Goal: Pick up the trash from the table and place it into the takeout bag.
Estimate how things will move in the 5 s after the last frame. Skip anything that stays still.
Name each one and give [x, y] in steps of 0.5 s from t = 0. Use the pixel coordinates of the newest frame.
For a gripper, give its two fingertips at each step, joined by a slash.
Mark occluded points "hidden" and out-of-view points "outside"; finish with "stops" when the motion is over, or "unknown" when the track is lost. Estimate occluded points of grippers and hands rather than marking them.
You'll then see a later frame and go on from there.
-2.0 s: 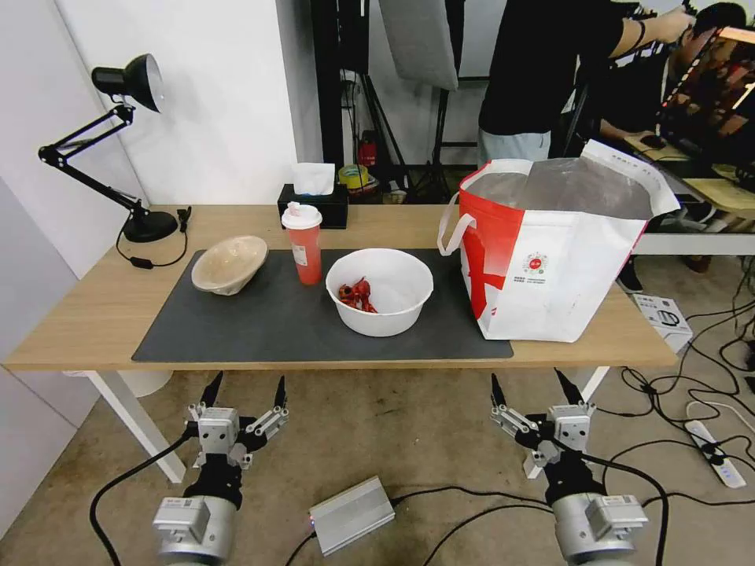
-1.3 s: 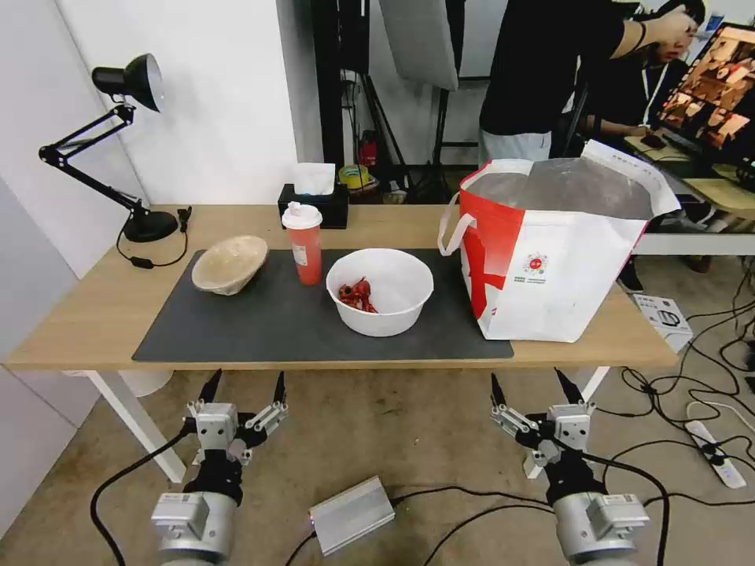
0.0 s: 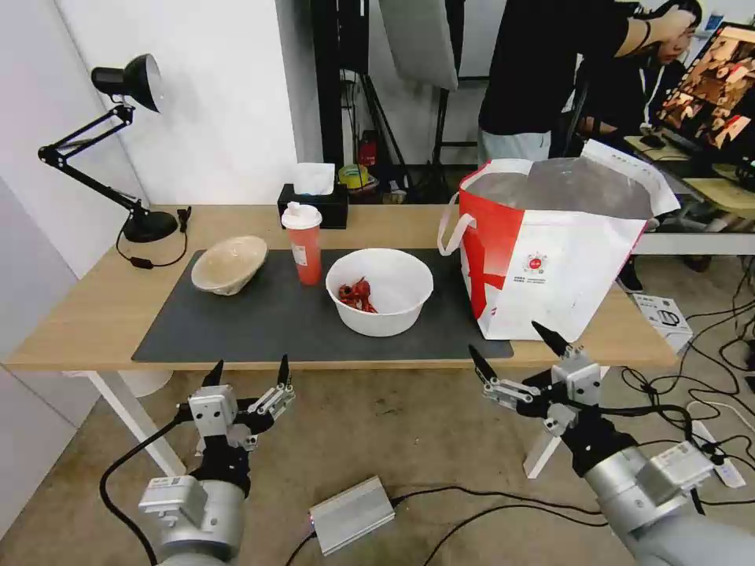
robot's left gripper: [220, 366]/[286, 358] [217, 365]/[284, 357] [217, 370]/[283, 361] [213, 373]/[279, 363] [214, 373]/[279, 363] [217, 376]/[282, 365] stops
robot's right gripper: [536, 325]/[473, 349] [511, 297]/[455, 330] [488, 255]/[439, 294] [448, 241]/[409, 283] [438, 254]/[409, 300] [430, 267]/[410, 316] [410, 264]/[397, 317] [393, 269]/[385, 321] [381, 276]/[377, 327] [378, 278]/[374, 326] [372, 287]/[370, 333]

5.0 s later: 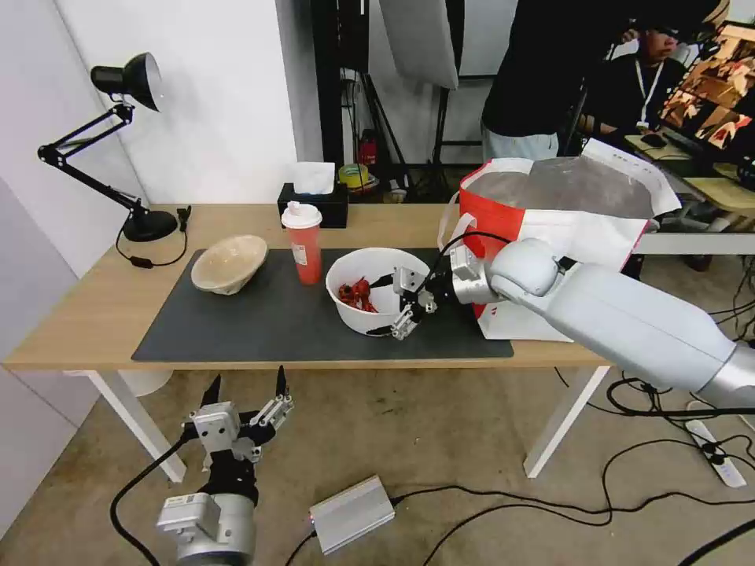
white plastic bowl with red food scraps: [379, 291] [379, 291] [379, 291] [379, 290] [381, 285] [390, 279] [388, 279] [385, 275] [378, 268] [369, 254] [367, 225]
robot's right gripper: [372, 287]/[370, 333] [376, 292]/[373, 336] [377, 293]/[372, 334] [378, 294]/[373, 333] [376, 301]/[372, 329] [371, 309]/[369, 318] [370, 312]/[370, 312] [364, 306]/[364, 306] [359, 290]/[359, 291] [354, 276]/[354, 276] [355, 245]/[355, 245]

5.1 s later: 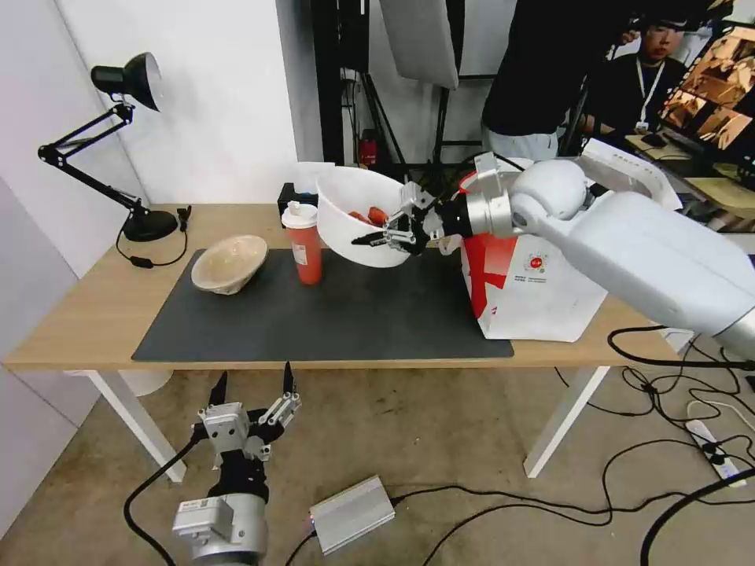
white plastic bowl with red food scraps: [367, 218] [380, 194] [394, 170] [407, 146] [436, 145] [466, 143] [490, 148] [510, 156] [523, 165] hidden hidden
robot's left gripper: [224, 377]/[289, 366] [226, 378]/[290, 367] [227, 379]/[293, 368] [229, 379]/[294, 368] [230, 378]/[295, 367] [232, 379]/[297, 369] [233, 380]/[298, 370] [234, 380]/[299, 371] [236, 380]/[301, 371] stops
robot's right gripper: [355, 241]/[355, 241] [359, 214]/[359, 214] [369, 181]/[369, 181] [394, 167]/[394, 167] [426, 160]/[426, 160] [454, 156]/[454, 156] [476, 167]/[476, 167] [495, 170]/[495, 171] [506, 179]/[506, 179] [514, 177]/[508, 189] [520, 164]/[505, 196]

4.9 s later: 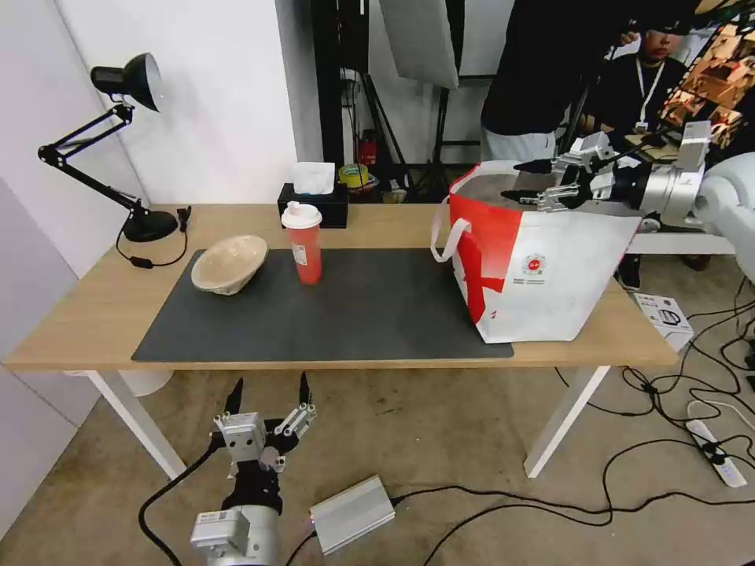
robot's left gripper: [240, 384]/[305, 376] [240, 382]/[305, 374] [238, 382]/[303, 374] [236, 382]/[302, 373] [232, 380]/[298, 369] [228, 380]/[294, 369] stops
robot's right gripper: [519, 167]/[506, 194] [525, 156]/[507, 196] [530, 125]/[502, 165] [542, 88]/[489, 122] [549, 129]/[482, 145] [538, 209]/[476, 217] [551, 259]/[490, 261] [551, 306]/[489, 307] [539, 349]/[477, 351] [531, 366]/[470, 368] [528, 367]/[468, 368]

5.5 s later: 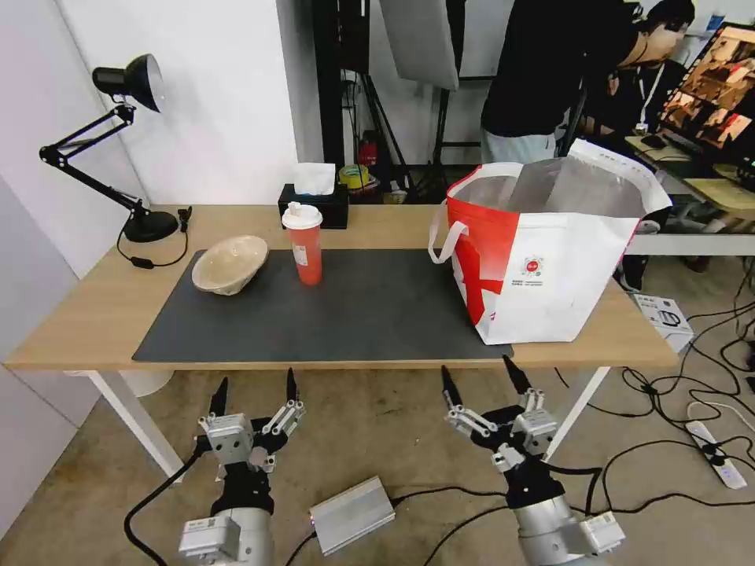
robot's left gripper: [224, 383]/[291, 372] [224, 384]/[290, 372] [222, 387]/[289, 374] [220, 389]/[287, 375] [218, 390]/[284, 375] [219, 391]/[284, 376] [210, 393]/[277, 376] stops
robot's right gripper: [506, 357]/[447, 368] [465, 344]/[408, 373] [441, 306]/[386, 340] [414, 268]/[365, 300] [388, 255]/[341, 280] [365, 246]/[319, 270] [340, 240]/[293, 264] [348, 240]/[303, 258] [351, 240]/[307, 254] [350, 238]/[308, 250] [341, 237]/[299, 248]

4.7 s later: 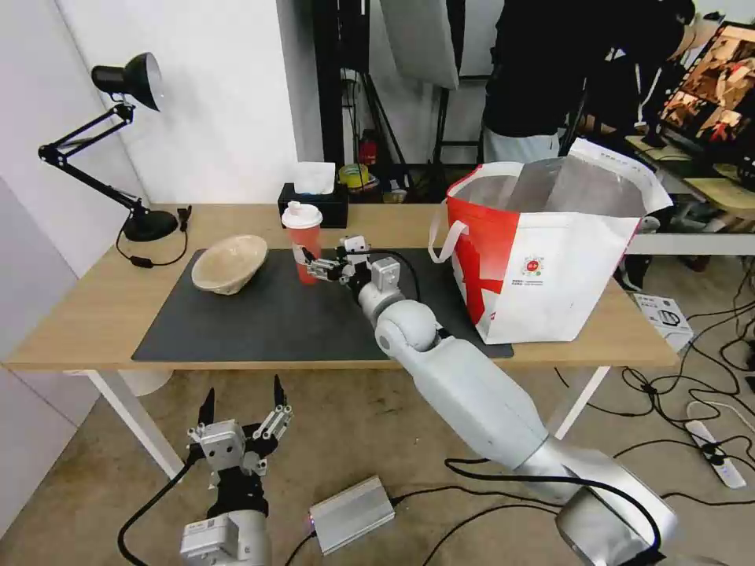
robot's left gripper: [211, 394]/[278, 379] [211, 394]/[278, 379] [210, 394]/[277, 378] [213, 393]/[279, 378] [220, 394]/[286, 380] [226, 392]/[291, 379] [230, 391]/[294, 378] stops
robot's right gripper: [347, 238]/[305, 250] [339, 238]/[297, 248] [336, 237]/[294, 248] [336, 235]/[295, 244] [340, 234]/[300, 243] [337, 237]/[297, 247] [336, 235]/[297, 244] [329, 239]/[290, 249] [327, 237]/[289, 247] stops

